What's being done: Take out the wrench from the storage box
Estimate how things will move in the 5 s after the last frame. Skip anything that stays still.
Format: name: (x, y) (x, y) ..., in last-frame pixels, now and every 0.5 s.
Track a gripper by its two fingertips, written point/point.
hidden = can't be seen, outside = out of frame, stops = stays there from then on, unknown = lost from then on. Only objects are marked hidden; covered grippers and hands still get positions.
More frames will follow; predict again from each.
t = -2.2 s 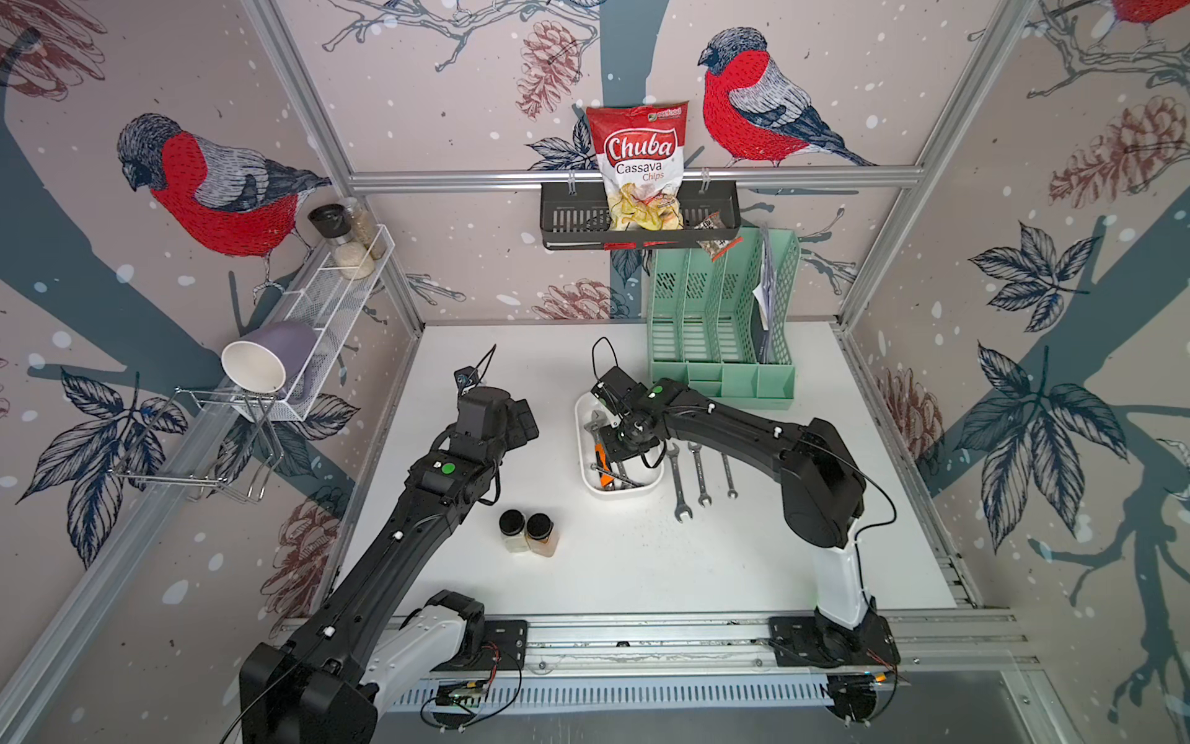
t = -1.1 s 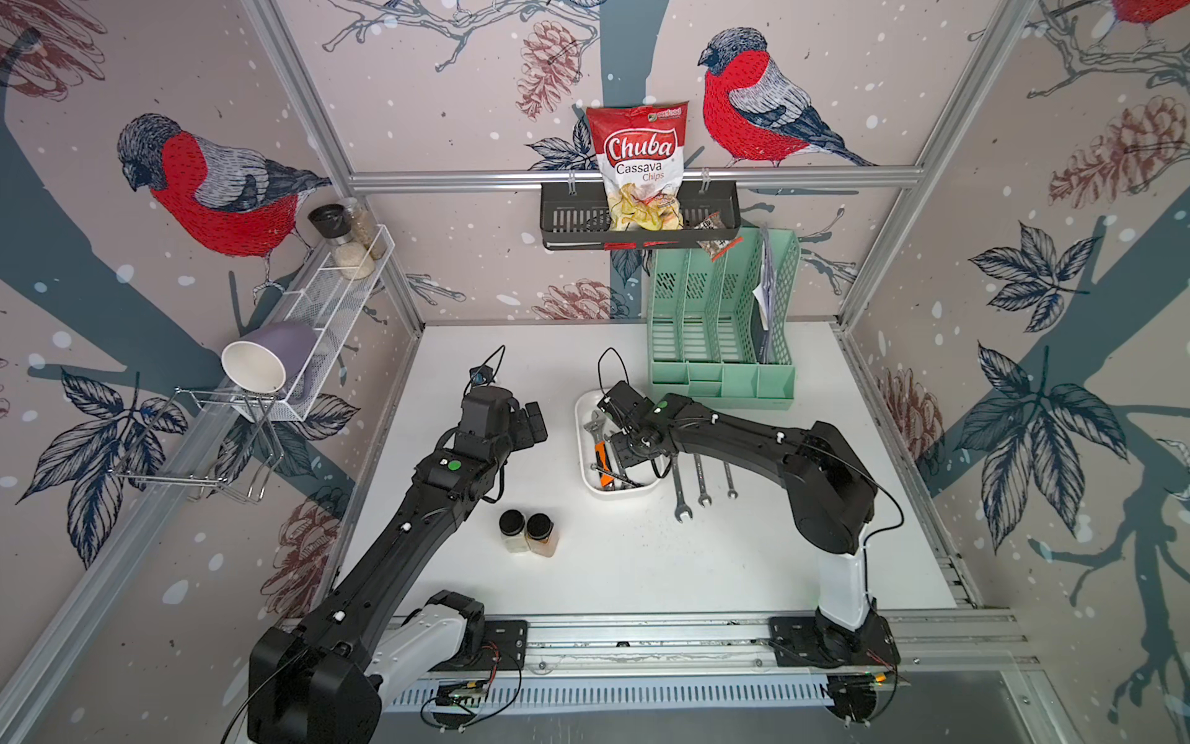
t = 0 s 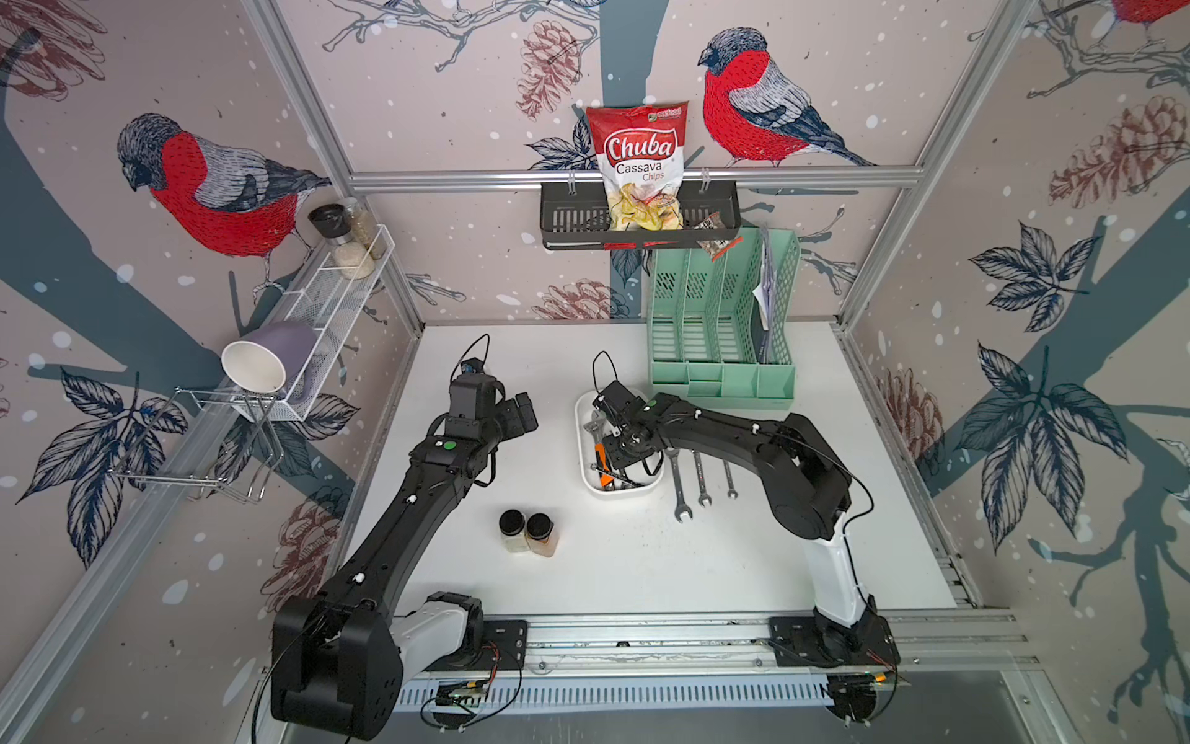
silver open-end wrench: (621, 463) (621, 463) (623, 460) (629, 453) (630, 449) (630, 447) (632, 436) (634, 424) (635, 416) (654, 405) (725, 448)
robot's left gripper: (486, 416)/(530, 403) (485, 415)/(528, 401) (486, 413)/(529, 399) (486, 412)/(528, 399) (482, 411)/(525, 397) (480, 411)/(523, 397) (479, 411)/(522, 397) (479, 412)/(522, 397) (478, 411)/(521, 397) (483, 411)/(525, 397) (519, 398)/(563, 390)
robot's right gripper: (614, 458)/(627, 452) (611, 462)/(624, 456) (616, 461)/(624, 457) (621, 451)/(630, 449) (621, 449)/(631, 445) (622, 445)/(628, 443) (627, 433)/(633, 431) (623, 418)/(630, 416) (622, 411)/(628, 409) (636, 390)/(643, 388) (725, 447)/(732, 446)

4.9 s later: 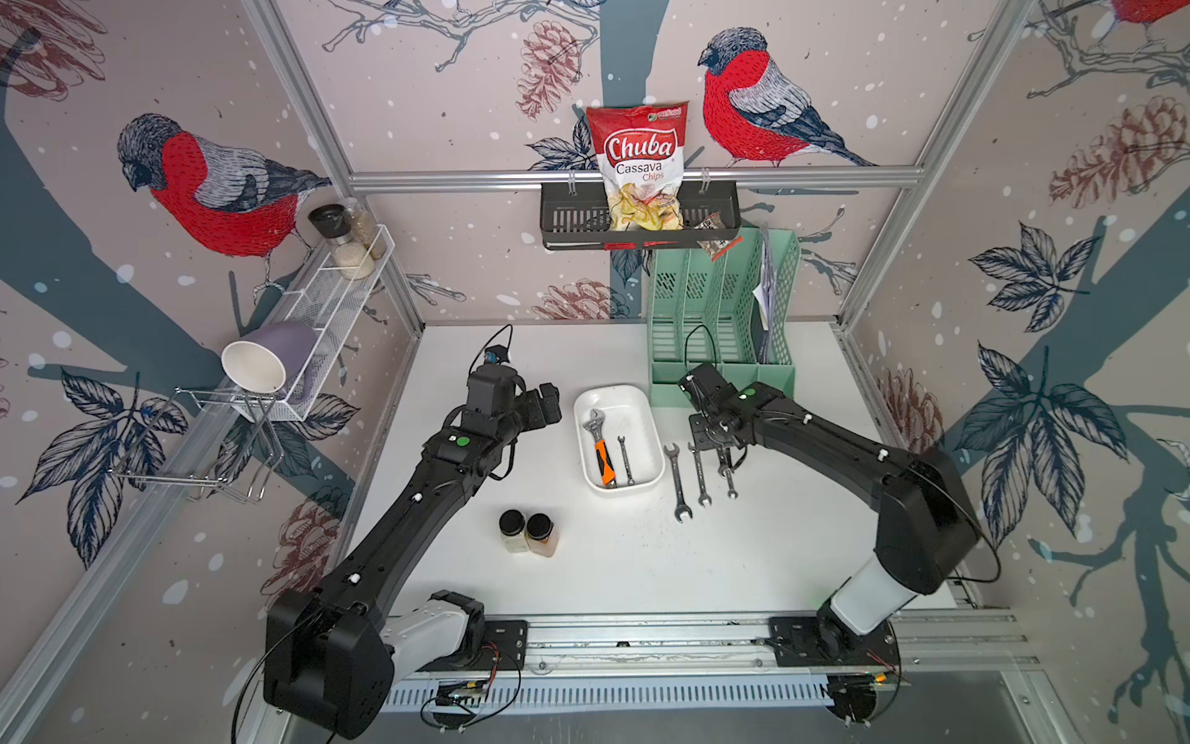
silver open-end wrench: (720, 443) (744, 469) stops
robot's right gripper: (710, 433)/(717, 432) (747, 465)/(754, 464) (742, 462)/(750, 461) (745, 458)/(754, 457) (729, 447)/(743, 446) (627, 435)/(639, 433) (620, 456)/(633, 452) (618, 455)/(630, 452) (621, 461)/(633, 458) (621, 453)/(627, 451) (622, 448)/(626, 447)

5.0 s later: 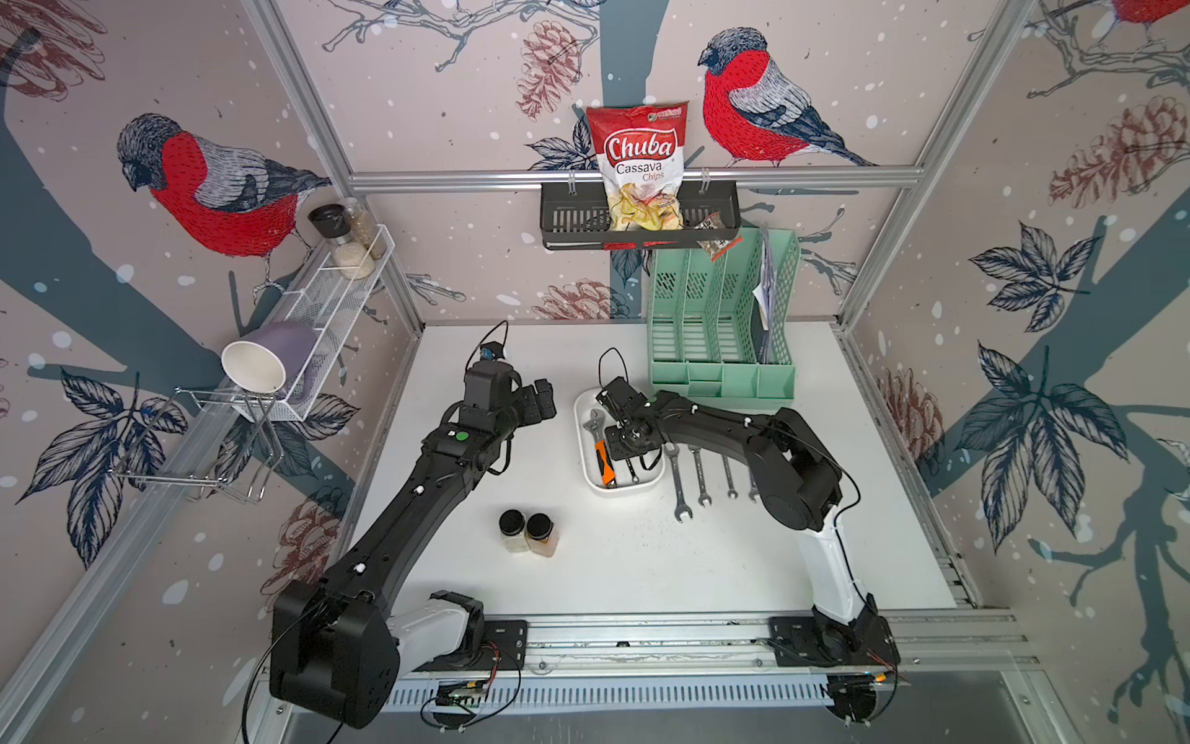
small thin silver wrench: (628, 454) (632, 452) (635, 452) (633, 444) (625, 420) (729, 436) (783, 468) stops
robot's right gripper: (621, 448)/(625, 448) (625, 441)/(628, 441) (627, 444)/(630, 443) (628, 443)/(630, 443) (617, 408)/(619, 408) (718, 417)/(721, 417) (785, 456)/(788, 456) (780, 458)/(783, 458) (776, 457)/(782, 456) (766, 453)/(781, 450) (737, 424)/(753, 424)

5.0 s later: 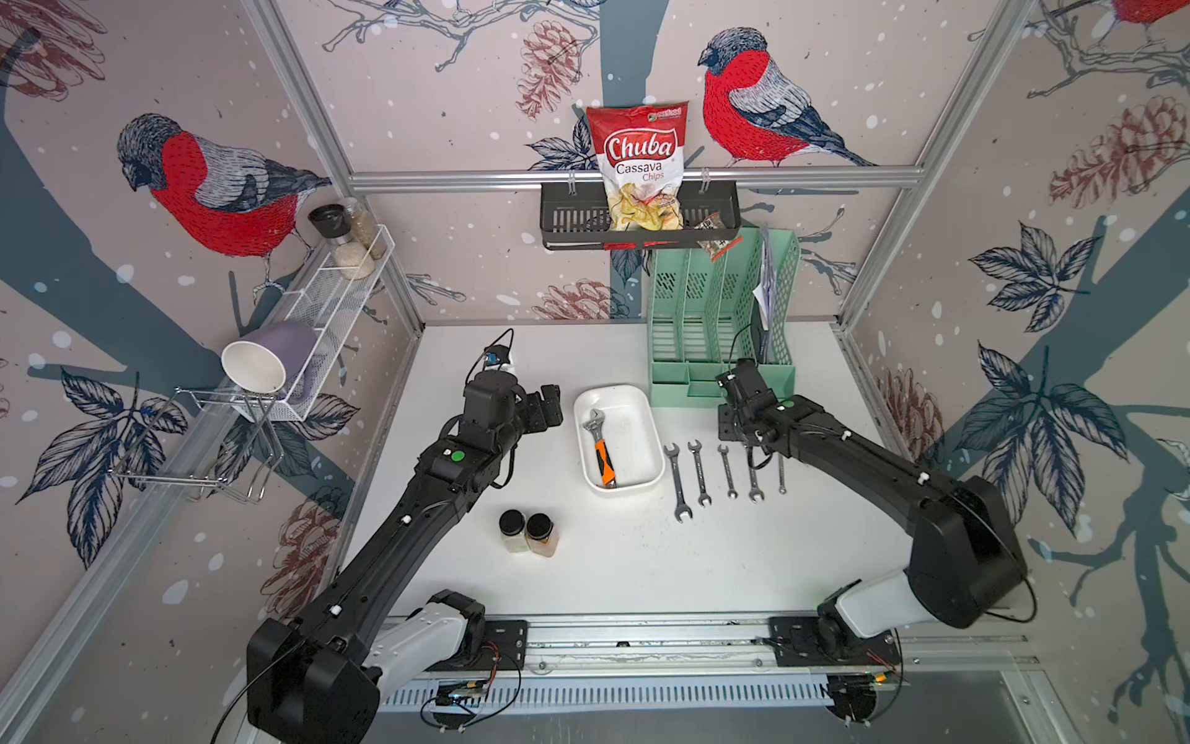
orange-handled adjustable wrench: (601, 448) (601, 448) (601, 448) (607, 448) (620, 446) (623, 444) (623, 438) (623, 433) (624, 407) (725, 430) (801, 459)
robot's right gripper: (729, 420)/(746, 421) (601, 429)/(619, 425) (594, 451)/(612, 445) (597, 451)/(608, 448) (616, 448)/(627, 445) (618, 448)/(629, 445) (618, 443)/(629, 440) (616, 432)/(627, 429) (609, 402)/(620, 399) (714, 416)/(727, 417) (800, 453)/(813, 456)

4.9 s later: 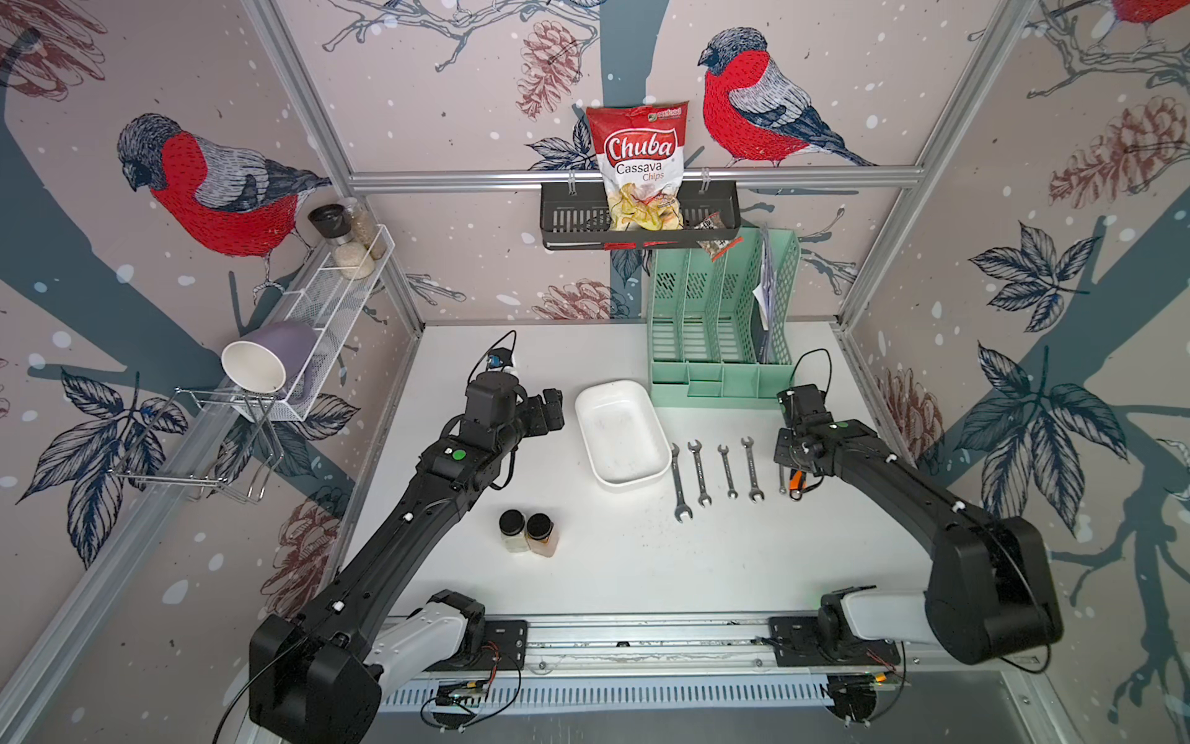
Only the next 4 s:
robot's left gripper: (515, 401)/(560, 394) (518, 400)/(563, 395) (519, 400)/(563, 395) (517, 400)/(562, 394) (510, 397)/(556, 392) (439, 428)/(488, 415) (450, 435)/(495, 429) (458, 428)/(501, 423) (457, 418)/(501, 412)
robot's right gripper: (793, 453)/(807, 456) (801, 458)/(814, 460) (801, 460)/(814, 461) (799, 455)/(818, 455) (794, 428)/(817, 429) (809, 416)/(861, 431) (790, 423)/(839, 434) (805, 411)/(852, 426) (792, 409)/(837, 419)

